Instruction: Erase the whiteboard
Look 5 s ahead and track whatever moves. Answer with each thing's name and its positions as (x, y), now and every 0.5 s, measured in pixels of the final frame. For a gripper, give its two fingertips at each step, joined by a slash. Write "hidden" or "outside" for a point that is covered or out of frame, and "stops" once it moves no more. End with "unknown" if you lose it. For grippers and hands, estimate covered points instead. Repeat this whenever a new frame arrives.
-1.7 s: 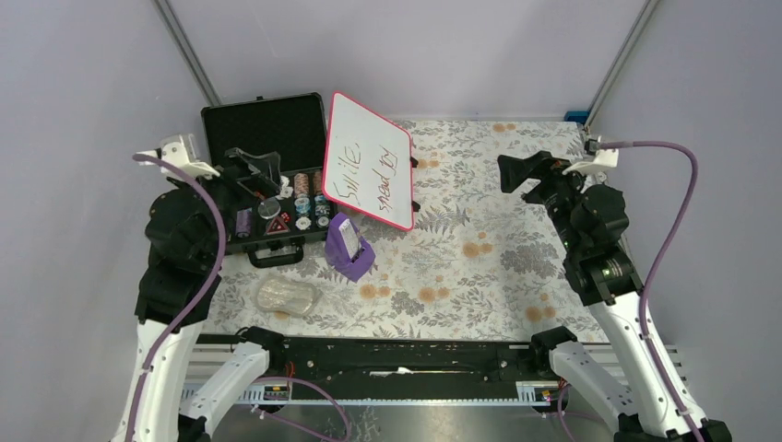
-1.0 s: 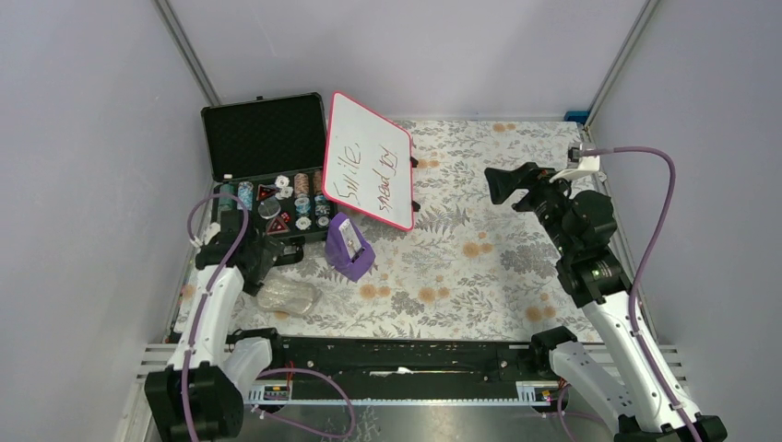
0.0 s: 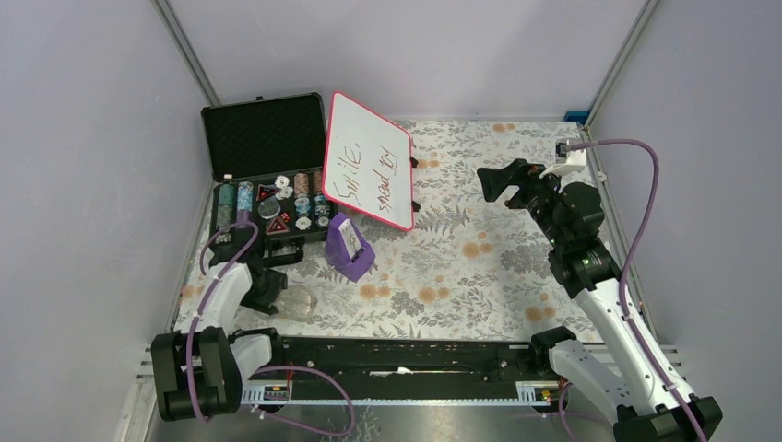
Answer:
grey wiping cloth: (287, 302) (263, 262) (253, 239) (263, 242) (275, 239) (343, 199) (450, 172) (484, 202) (491, 214) stops
robot's left gripper: (276, 309)/(282, 293) (248, 252)/(248, 251) (234, 221)/(235, 219) (258, 233)/(259, 232) (264, 235)/(266, 232) (247, 205)/(277, 179) (292, 166)/(317, 149) (318, 149)/(341, 134) (315, 159)/(337, 149) stops
robot's right gripper: (480, 168)/(510, 169) (418, 191)/(446, 183) (280, 278)/(301, 243) (273, 264)/(292, 242) (273, 244)/(276, 240) (348, 202)/(348, 202) (487, 169)/(487, 169) (491, 204)/(496, 207) (482, 195)/(506, 198) (473, 219)/(493, 218) (469, 216)/(489, 213)

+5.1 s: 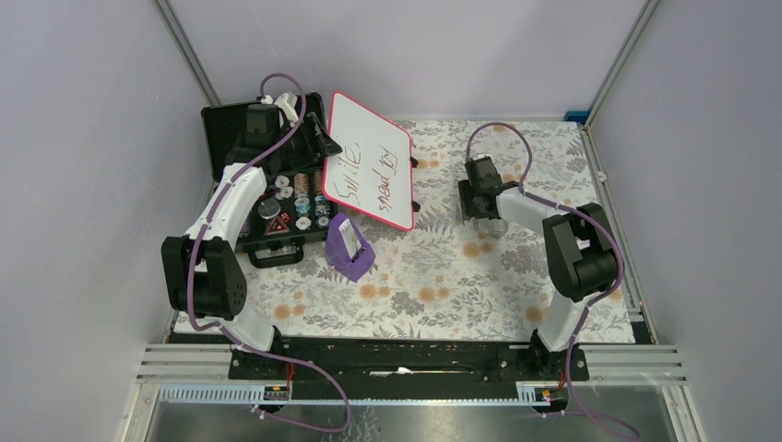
grey wiping cloth: (487, 214) (479, 196) (471, 178) (440, 152) (414, 140) (404, 147) (397, 151) (403, 155) stops
robot's right gripper: (471, 213)/(491, 210) (478, 207)/(489, 207) (477, 182)/(477, 182) (429, 158)/(429, 158) (411, 133)/(411, 133) (404, 142)/(404, 142) (376, 145)/(376, 145) (371, 143)/(371, 143) (398, 156)/(398, 156) (362, 143)/(362, 143) (388, 150)/(388, 150)

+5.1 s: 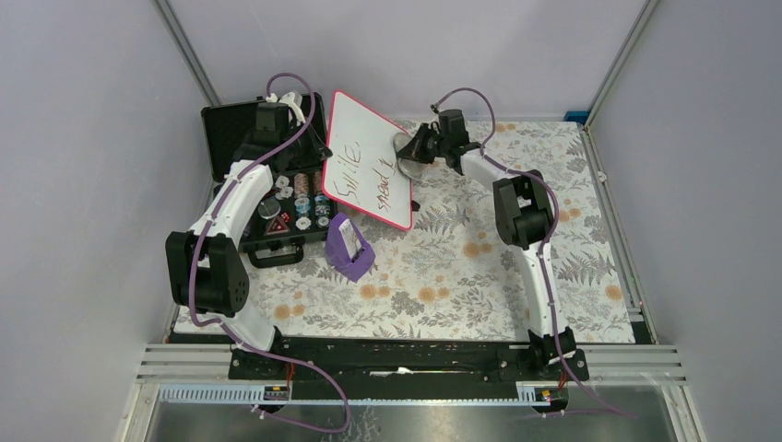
grey wiping cloth: (407, 155) (396, 158) (387, 159) (415, 170) (413, 171) (410, 172) (409, 172) (411, 175) (393, 174) (388, 175) (394, 179)
robot's right gripper: (398, 155)/(398, 155) (380, 157)/(380, 157) (380, 157)/(380, 157) (403, 169)/(403, 169) (364, 163)/(364, 163) (403, 167)/(403, 167) (377, 170)/(377, 170) (400, 170)/(400, 170) (388, 171)/(388, 171) (363, 172)/(363, 172) (393, 178)/(393, 178)

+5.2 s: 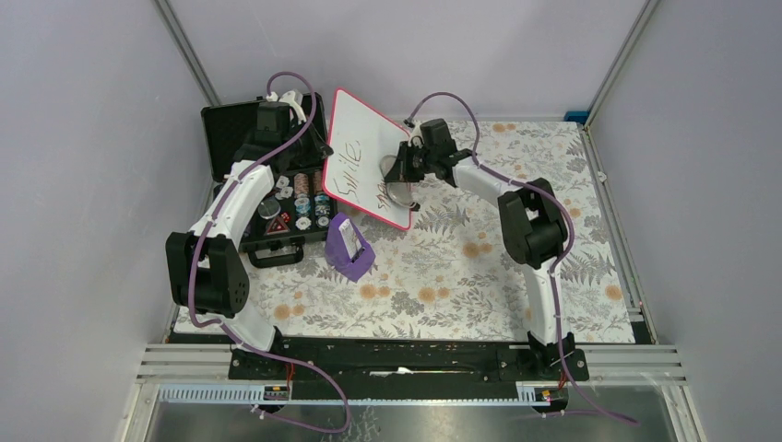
grey wiping cloth: (396, 181) (386, 181) (379, 182) (372, 183) (375, 182) (374, 181) (378, 185) (382, 192) (389, 199) (395, 206) (382, 213)
robot's right gripper: (385, 179)/(385, 179) (374, 174)/(374, 174) (390, 181)/(390, 181) (362, 181)/(362, 181) (394, 189)/(394, 189) (362, 181)/(362, 181) (390, 194)/(390, 194) (380, 193)/(380, 193) (374, 196)/(374, 196) (387, 204)/(387, 204) (363, 215)/(363, 215)

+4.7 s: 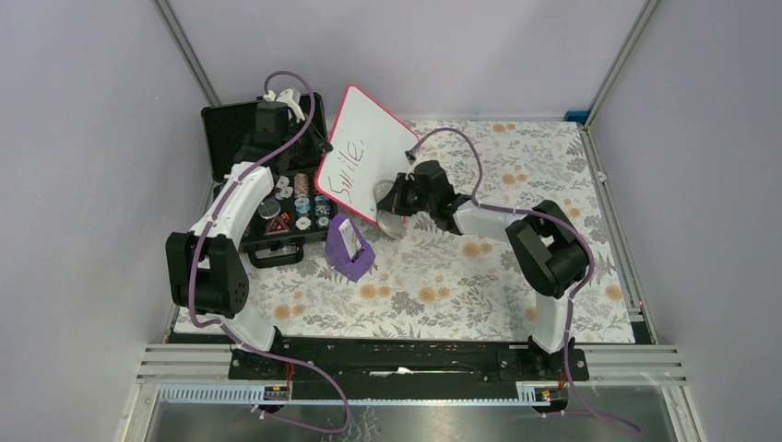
grey wiping cloth: (390, 209) (378, 216) (379, 214) (380, 211) (384, 209) (385, 192) (367, 158) (379, 147) (386, 140) (373, 137) (372, 139)
robot's right gripper: (378, 205)/(378, 205) (368, 213)/(368, 213) (386, 212)/(386, 212) (368, 210)/(368, 210) (377, 206)/(377, 206) (381, 202)/(381, 202) (350, 147)/(350, 147) (375, 147)/(375, 147) (376, 140)/(376, 140) (362, 138)/(362, 138) (372, 142)/(372, 142)

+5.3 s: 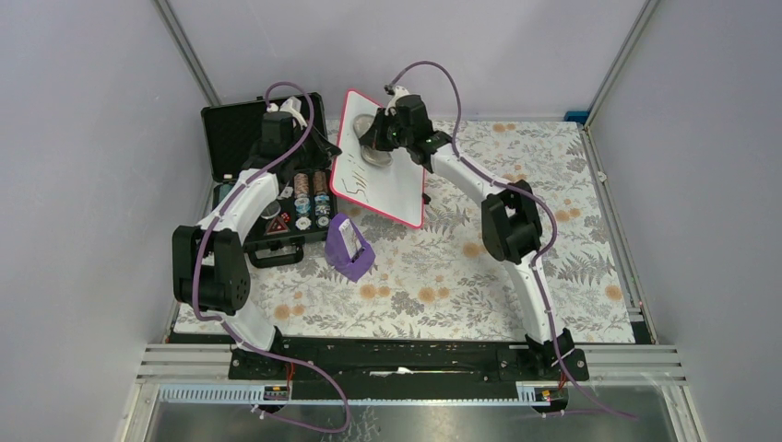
grey wiping cloth: (371, 140) (371, 148) (387, 156) (365, 154) (383, 159) (371, 155) (359, 154) (371, 161) (366, 165) (366, 169) (369, 172)
robot's right gripper: (359, 143)/(359, 143) (362, 151)/(362, 151) (376, 158)/(376, 158) (350, 158)/(350, 158) (373, 161)/(373, 161) (354, 154)/(354, 154) (348, 159)/(348, 159) (379, 170)/(379, 170) (347, 170)/(347, 170) (370, 175)/(370, 175) (366, 175)/(366, 175)

